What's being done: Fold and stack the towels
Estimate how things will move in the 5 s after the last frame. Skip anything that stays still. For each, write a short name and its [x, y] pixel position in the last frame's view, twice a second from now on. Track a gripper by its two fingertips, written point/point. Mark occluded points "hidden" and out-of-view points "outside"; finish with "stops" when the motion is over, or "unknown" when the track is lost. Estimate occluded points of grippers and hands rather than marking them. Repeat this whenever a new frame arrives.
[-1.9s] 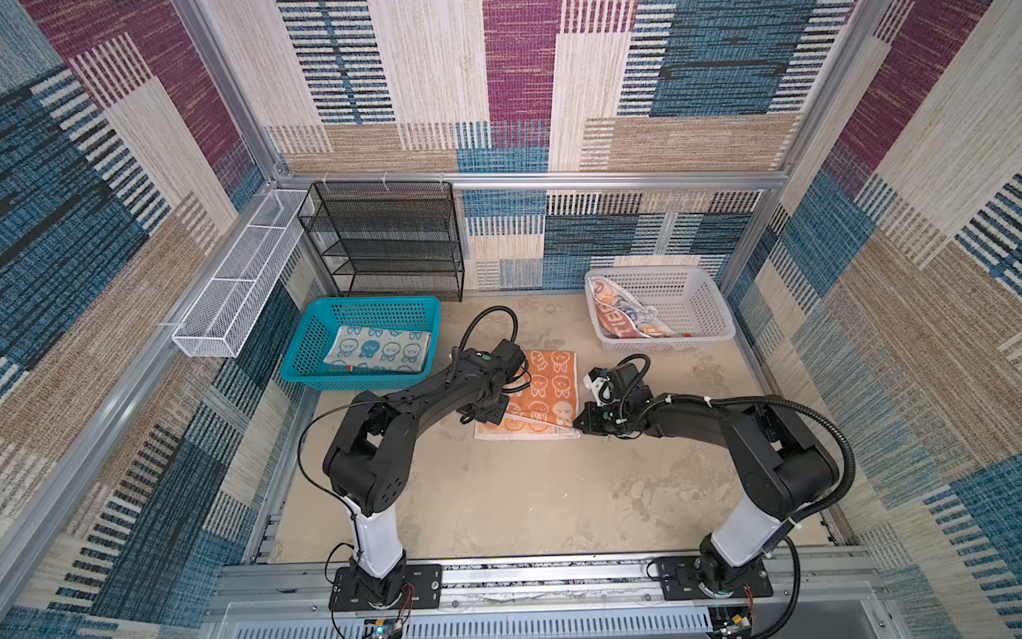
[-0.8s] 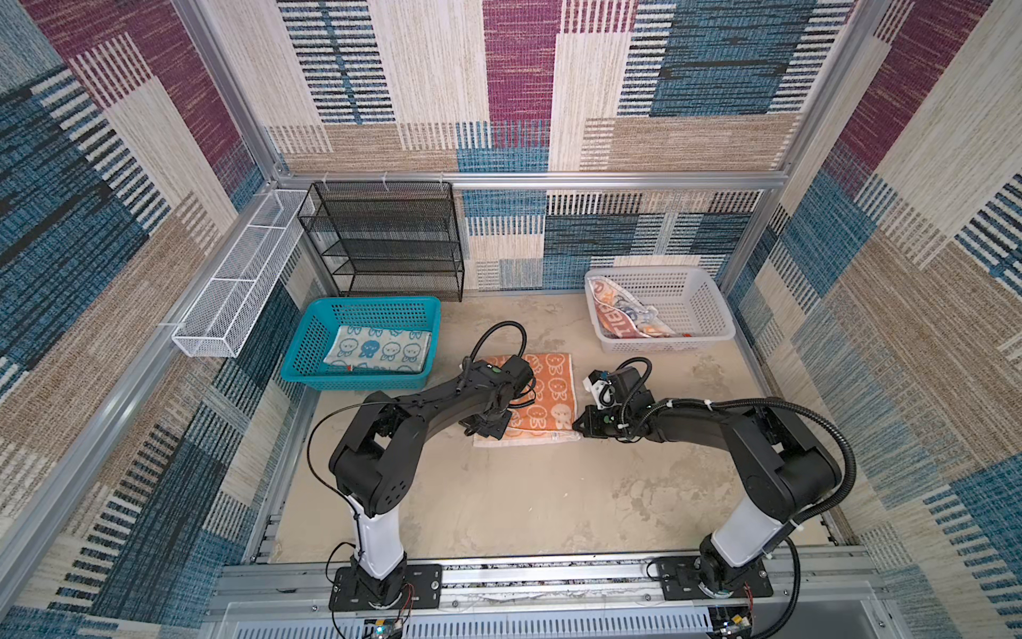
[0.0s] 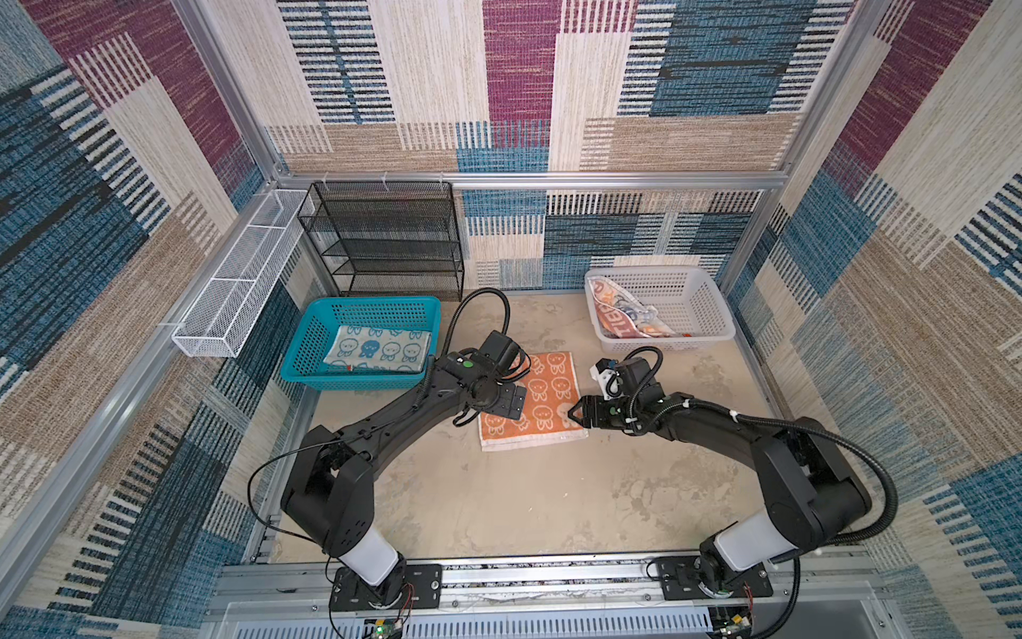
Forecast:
orange rabbit-print towel: [530, 401] [530, 401] [532, 403] [538, 413] [539, 419] [540, 425] stops
robot's left gripper: [474, 396]/[515, 405] [492, 403]/[528, 398] [487, 427]/[524, 423] [487, 366]/[523, 359] [492, 378]/[524, 368] [491, 390]/[525, 384] [480, 378]/[519, 381] [476, 385]/[514, 388] [472, 390]/[510, 392] [475, 390]/[509, 393] [483, 389]/[502, 390]
robot's right gripper: [568, 415]/[589, 416] [552, 410]/[578, 414] [557, 426]/[582, 428] [550, 361]/[577, 365] [546, 360]/[570, 368] [553, 375]/[576, 381] [570, 374]/[597, 377] [578, 376]/[593, 376] [574, 377]/[585, 377] stops

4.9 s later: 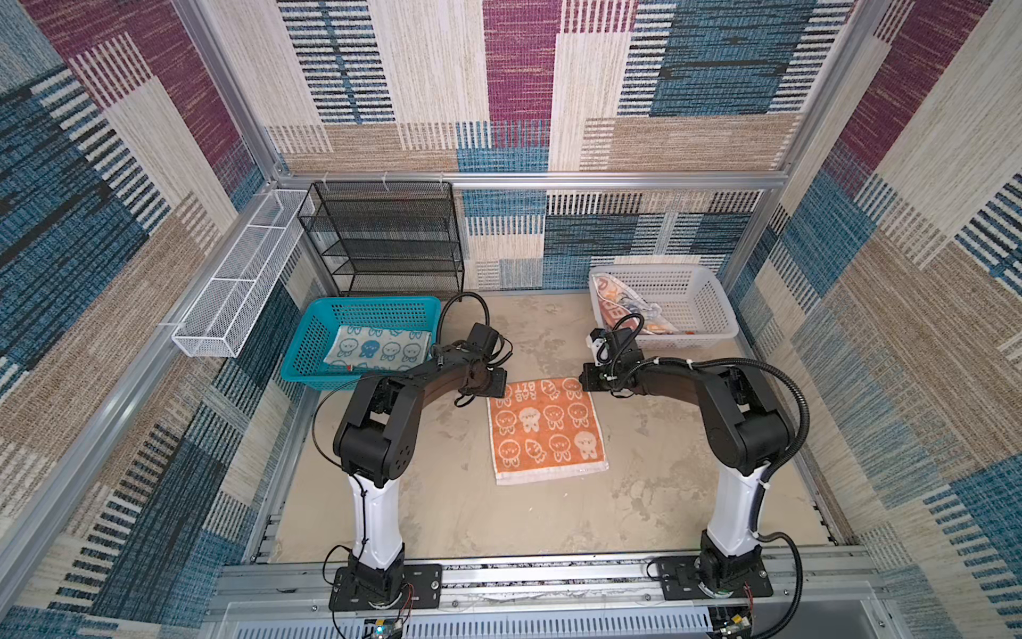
robot's left gripper: [480, 387]/[503, 389] [490, 389]/[493, 389] [491, 381]/[492, 381] [487, 383]/[488, 383] [488, 437]/[489, 437] [488, 390]/[489, 390] [486, 412]/[487, 412] [483, 423]/[489, 424] [479, 404]/[516, 404] [492, 438]/[526, 433] [475, 413]/[513, 411]
robot's right gripper: [580, 380]/[582, 380] [580, 380]/[582, 380] [582, 372]/[583, 372] [590, 387]/[591, 387] [589, 429]/[590, 429] [583, 390]/[584, 391] [588, 415]/[589, 415] [583, 419]/[587, 419] [568, 397]/[595, 400] [559, 422]/[584, 427] [567, 396]/[596, 399]

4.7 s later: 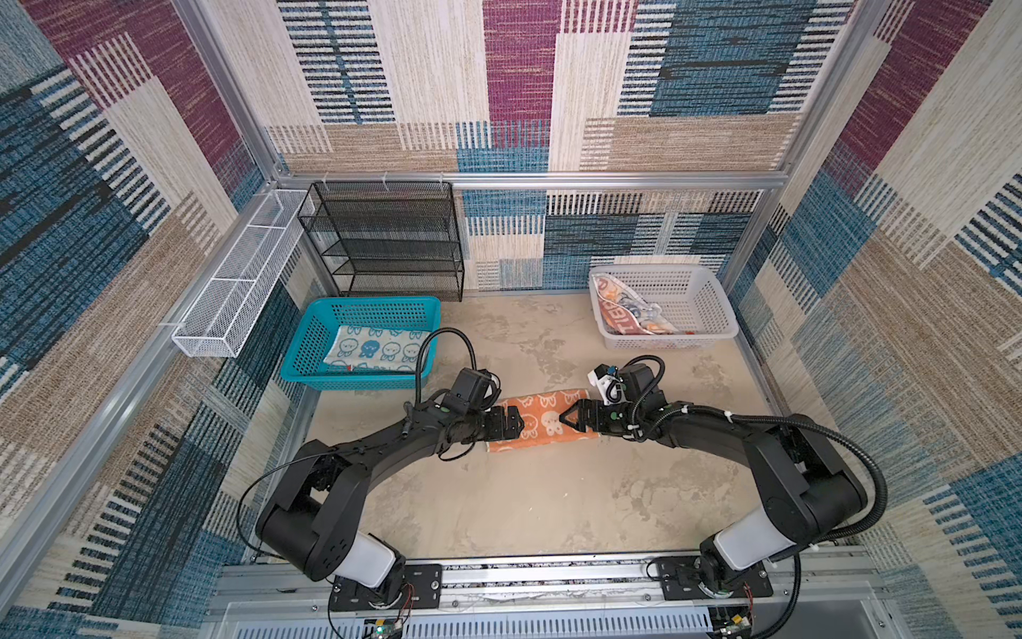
orange rabbit-print towel: [541, 420] [541, 420] [541, 420] [546, 421] [542, 418] [519, 399] [436, 350] [425, 334] [418, 331] [410, 334] [383, 350]
robot's left gripper: [488, 429]/[523, 425] [470, 428]/[508, 427] [487, 424]/[518, 424] [512, 422]/[513, 422] [506, 414]/[507, 414] [490, 374]/[492, 375] [420, 321]/[422, 321] [387, 308]/[389, 308] [372, 316]/[374, 317] [362, 320]/[364, 321] [359, 326]/[361, 327]
robot's right gripper: [560, 418]/[586, 422] [569, 402]/[599, 405] [559, 413]/[588, 413] [555, 414]/[583, 414] [553, 418]/[580, 418] [547, 399]/[575, 399] [519, 377]/[547, 374] [489, 364]/[517, 358] [476, 354]/[504, 347] [468, 349]/[495, 341] [464, 349]/[491, 341]

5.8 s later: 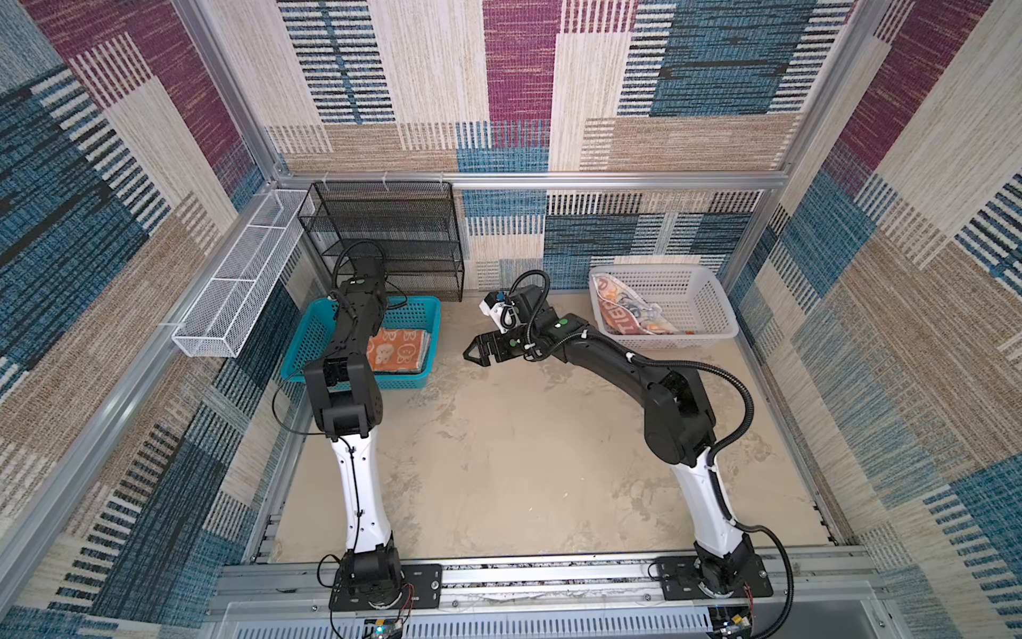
white towel with colourful lettering: [631, 312] [631, 312] [631, 312] [631, 312] [631, 312] [631, 312] [631, 312] [631, 312] [634, 309] [584, 313] [561, 366]
robot's left gripper: [342, 324]/[355, 330] [342, 314]/[381, 326] [482, 284]/[516, 307] [554, 296]/[587, 319] [570, 307]/[603, 329] [567, 312]/[600, 334] [566, 312]/[600, 334] [566, 314]/[599, 336] [554, 300]/[591, 319] [470, 318]/[516, 319] [463, 383]/[504, 378]
robot's right gripper: [464, 356]/[491, 348] [476, 344]/[505, 336] [601, 295]/[636, 302] [614, 303]/[645, 306] [616, 304]/[634, 304] [621, 301]/[625, 301] [617, 305]/[630, 305] [623, 309]/[626, 308] [620, 274]/[621, 274] [550, 274]/[551, 273] [569, 411]/[574, 410]

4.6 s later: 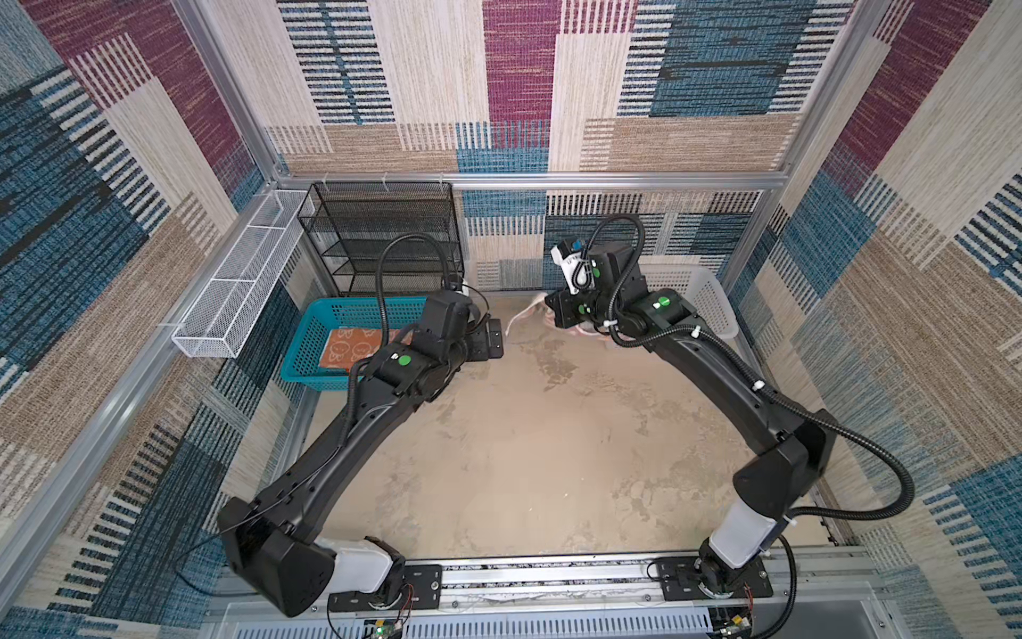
white towel with colourful lettering: [569, 315] [559, 379] [560, 387] [566, 386] [555, 379] [528, 377] [525, 374] [536, 368] [548, 369] stops
robot's left gripper: [454, 331]/[500, 329] [469, 389]/[509, 384] [498, 405]/[536, 402] [525, 416]/[561, 415] [516, 433]/[552, 432] [527, 426]/[565, 427] [486, 412]/[526, 412] [480, 415]/[519, 414] [487, 411]/[525, 409] [498, 402]/[536, 400] [495, 406]/[532, 404]
robot's right gripper: [548, 300]/[549, 299] [569, 418]/[581, 415] [576, 405]/[611, 404] [584, 400]/[617, 405] [563, 378]/[593, 383] [525, 330]/[555, 334] [531, 389]/[562, 391] [554, 383]/[582, 386] [570, 378]/[602, 377] [574, 433]/[605, 433] [572, 425]/[583, 425]

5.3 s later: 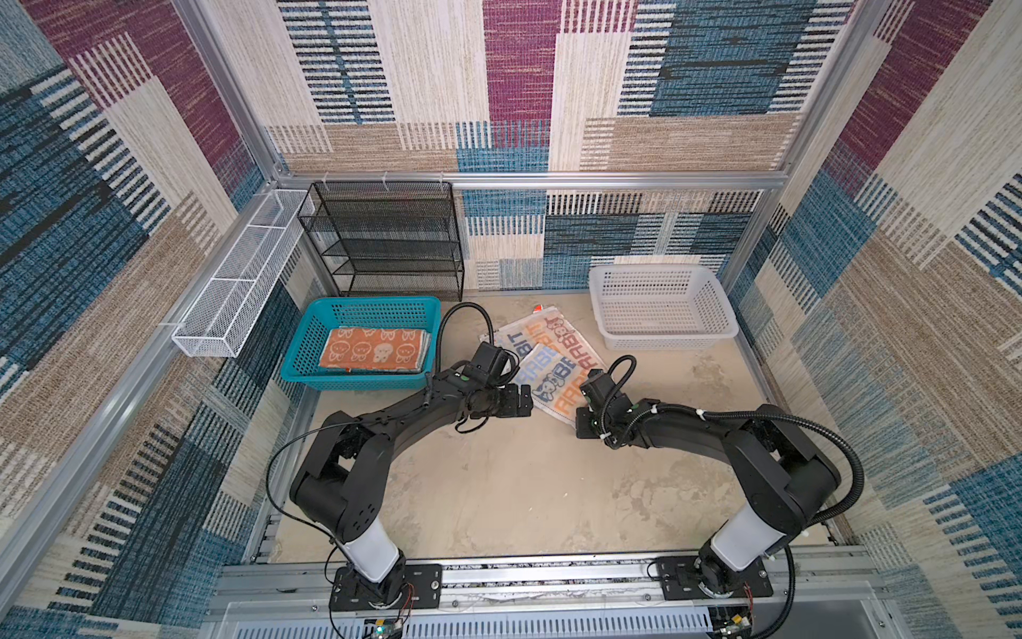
white towel with colourful lettering: [556, 367] [564, 369] [564, 369] [565, 370] [566, 370] [567, 372] [568, 377] [564, 377] [561, 375] [554, 359] [541, 329]
robot's left gripper: [495, 407]/[532, 405] [514, 401]/[546, 399] [521, 401]/[546, 400] [523, 395]/[540, 394] [519, 392]/[536, 391] [524, 399]/[525, 399] [527, 406]/[528, 405] [525, 404]/[531, 403] [530, 411]/[533, 411] [531, 386]/[533, 386] [499, 274]/[501, 274]
robot's right gripper: [584, 422]/[586, 422] [606, 424]/[608, 424] [601, 423]/[603, 423] [603, 420]/[606, 420] [603, 421]/[607, 421] [598, 426]/[611, 426] [598, 439]/[611, 440] [598, 414]/[601, 414] [598, 414]/[600, 414] [596, 380]/[598, 380] [611, 260]/[613, 260]

